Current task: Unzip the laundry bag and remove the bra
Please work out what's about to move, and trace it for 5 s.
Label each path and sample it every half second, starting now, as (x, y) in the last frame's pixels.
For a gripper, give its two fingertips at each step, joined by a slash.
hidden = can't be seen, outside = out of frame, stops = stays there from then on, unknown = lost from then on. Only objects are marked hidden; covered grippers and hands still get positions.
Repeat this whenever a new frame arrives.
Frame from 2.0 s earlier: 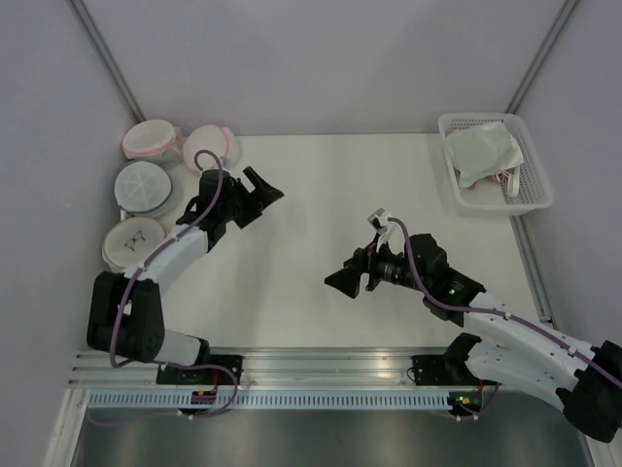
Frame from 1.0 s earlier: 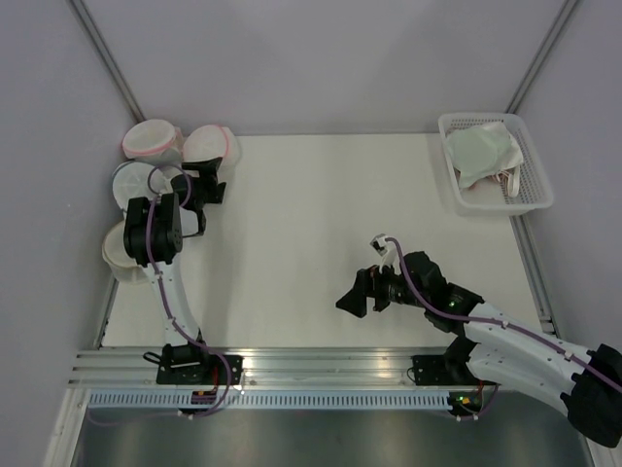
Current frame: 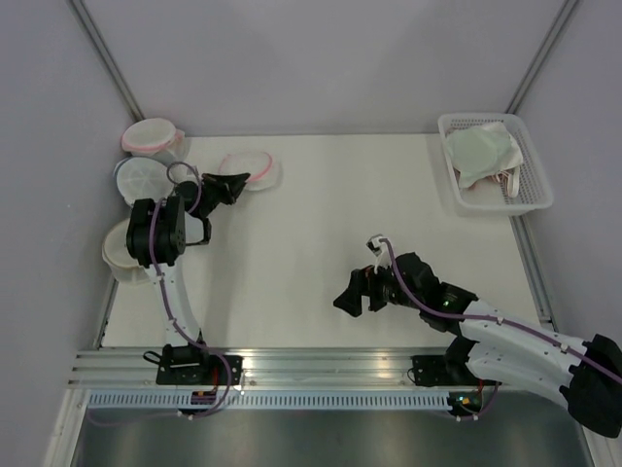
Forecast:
white mesh laundry bag with pink zipper: (250, 170) (291, 237) (326, 275) (337, 288) (341, 288) (337, 279) (341, 271) (351, 270) stops
robot's left gripper: (250, 174)/(250, 174) (283, 245)/(283, 245) (309, 292)/(309, 292) (312, 294)/(312, 294) (312, 291)/(312, 291) (319, 263)/(319, 263) (303, 239)/(323, 252) (301, 254)/(326, 254) (317, 305)/(328, 290) (341, 310)/(349, 290) (334, 287)/(342, 266)
robot's right gripper: (335, 302)/(356, 291) (361, 248)/(392, 246) (354, 258)/(384, 256) (346, 274)/(373, 270) (345, 275)/(369, 271) (346, 279)/(360, 276) (354, 276)/(354, 276) (366, 278)/(366, 278) (360, 276)/(360, 276) (361, 278)/(361, 278) (353, 284)/(353, 284)

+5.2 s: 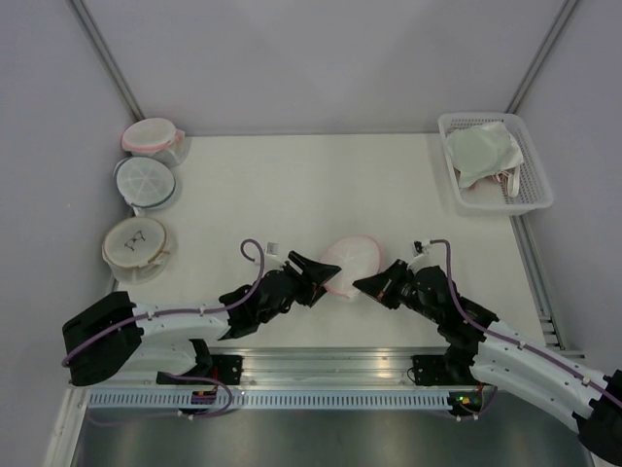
white mesh laundry bag with pink zipper: (351, 268) (341, 260) (339, 259) (347, 261) (348, 262) (347, 262) (346, 260) (345, 258) (344, 254) (345, 250) (351, 249)
robot's left gripper: (332, 281)/(338, 266) (328, 254)/(328, 254) (320, 263)/(320, 263) (327, 254)/(327, 254) (328, 255)/(328, 255) (327, 254)/(327, 254) (327, 250)/(327, 250) (325, 248)/(325, 248) (323, 246)/(323, 246) (320, 239)/(320, 239) (309, 234)/(322, 220)
robot's right gripper: (355, 285)/(355, 285) (349, 285)/(371, 293) (366, 290)/(379, 292) (359, 289)/(372, 287) (365, 285)/(365, 285) (377, 277)/(377, 277) (375, 280)/(389, 279) (359, 291)/(377, 285) (360, 273)/(366, 270) (370, 263)/(370, 263) (368, 270)/(368, 270)

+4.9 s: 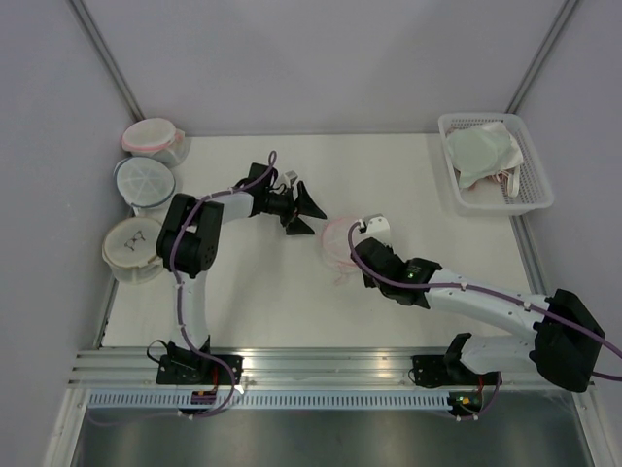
white mesh laundry bag with pink zipper: (352, 247) (350, 254) (352, 263) (350, 268) (346, 263) (350, 242) (351, 254) (352, 269) (349, 268) (347, 260) (351, 251)
robot's left gripper: (316, 232)/(326, 218) (308, 282)/(322, 267) (319, 282)/(333, 265) (334, 263)/(334, 263) (329, 262)/(329, 262) (321, 232)/(335, 226) (306, 273)/(320, 261) (333, 272)/(341, 262) (330, 253)/(330, 253) (326, 252)/(326, 252) (319, 237)/(331, 231)
robot's right gripper: (370, 267)/(370, 267) (340, 286)/(340, 286) (328, 294)/(328, 294) (338, 296)/(338, 296) (368, 280)/(368, 280) (379, 264)/(379, 264) (341, 282)/(341, 282) (327, 296)/(327, 296) (341, 291)/(341, 291) (379, 268)/(379, 268) (382, 257)/(382, 257)

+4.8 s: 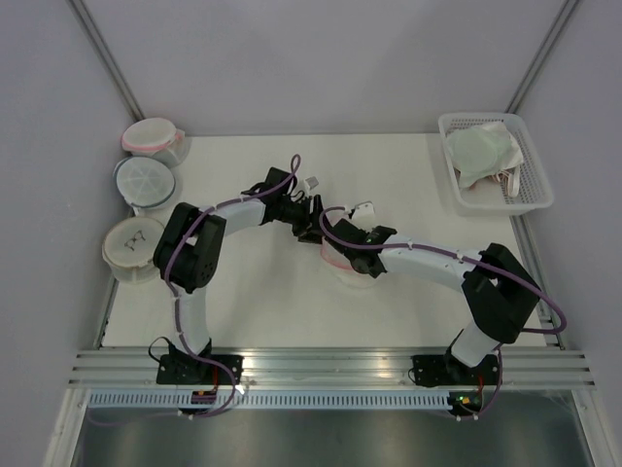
white mesh laundry bag with pink zipper: (352, 252) (351, 249) (341, 284) (339, 284) (334, 277) (332, 268) (337, 270) stops
robot's left gripper: (328, 243)/(337, 238) (293, 261)/(309, 251) (307, 266)/(320, 254) (335, 266)/(338, 263) (332, 251)/(332, 251) (322, 258)/(329, 253) (296, 257)/(310, 249) (282, 274)/(298, 265) stops
robot's right gripper: (382, 257)/(382, 257) (368, 274)/(368, 274) (323, 291)/(323, 291) (325, 290)/(325, 290) (343, 295)/(343, 295) (371, 278)/(371, 278) (366, 269)/(391, 259) (340, 274)/(361, 260) (335, 267)/(355, 252) (330, 257)/(351, 243) (331, 254)/(352, 241)

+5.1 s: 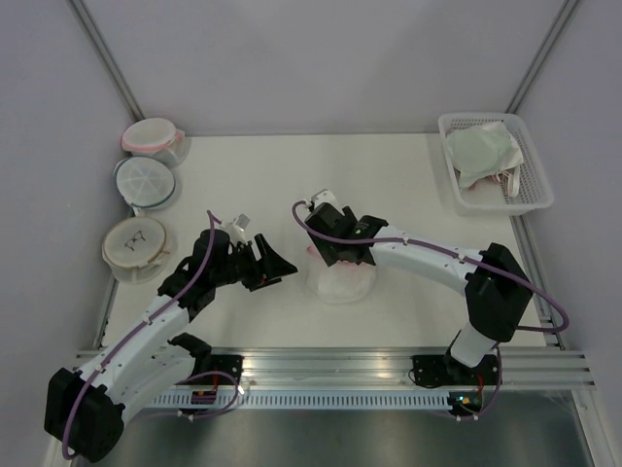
white mesh laundry bag with pink zipper: (341, 271) (341, 271) (341, 271) (341, 271) (341, 271) (340, 270) (340, 270) (340, 270) (341, 270) (339, 266) (342, 257)
robot's left gripper: (281, 277)/(296, 268) (281, 280)/(295, 271) (281, 283)/(295, 273) (281, 285)/(296, 276) stops
robot's right gripper: (333, 251)/(354, 239) (334, 264)/(353, 252) (330, 285)/(348, 271) (325, 276)/(344, 262) (330, 281)/(349, 271) (337, 272)/(358, 264) (345, 259)/(367, 255) (350, 267)/(372, 262) (350, 278)/(372, 271) (344, 246)/(367, 239) (365, 225)/(385, 222)

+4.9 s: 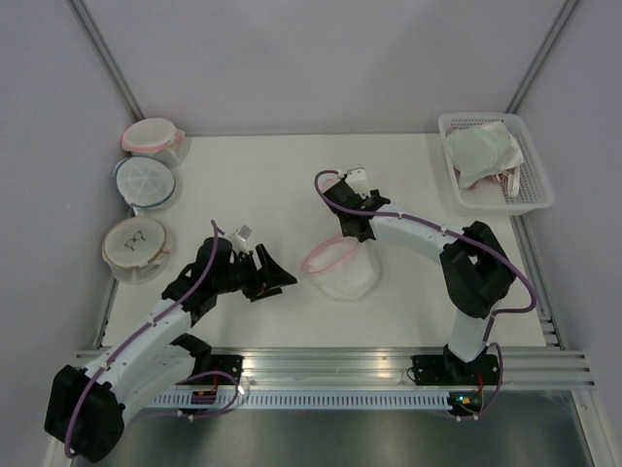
white mesh laundry bag with pink zipper: (342, 257) (343, 259) (344, 260) (348, 256) (355, 260) (359, 260) (349, 266) (333, 274) (319, 280) (327, 283) (326, 279)
white bra: (342, 269) (343, 269) (343, 270) (343, 272) (358, 278) (361, 279) (349, 282) (333, 287) (319, 288) (317, 262) (354, 172)
robot's left gripper: (282, 289)/(295, 279) (283, 289)/(296, 279) (290, 285)/(302, 273) (289, 286)/(300, 274) (290, 285)/(302, 273) (291, 286)/(302, 274) (291, 288)/(301, 276) (291, 289)/(301, 277) (292, 289)/(302, 277) (299, 280)/(299, 280) (299, 279)/(299, 279)
robot's right gripper: (357, 225)/(379, 221) (365, 236)/(386, 234) (339, 231)/(353, 228) (341, 278)/(349, 275) (372, 283)/(386, 279) (338, 277)/(353, 271) (345, 294)/(352, 292) (344, 293)/(344, 293) (326, 275)/(326, 275) (310, 236)/(310, 236) (343, 128)/(343, 128)

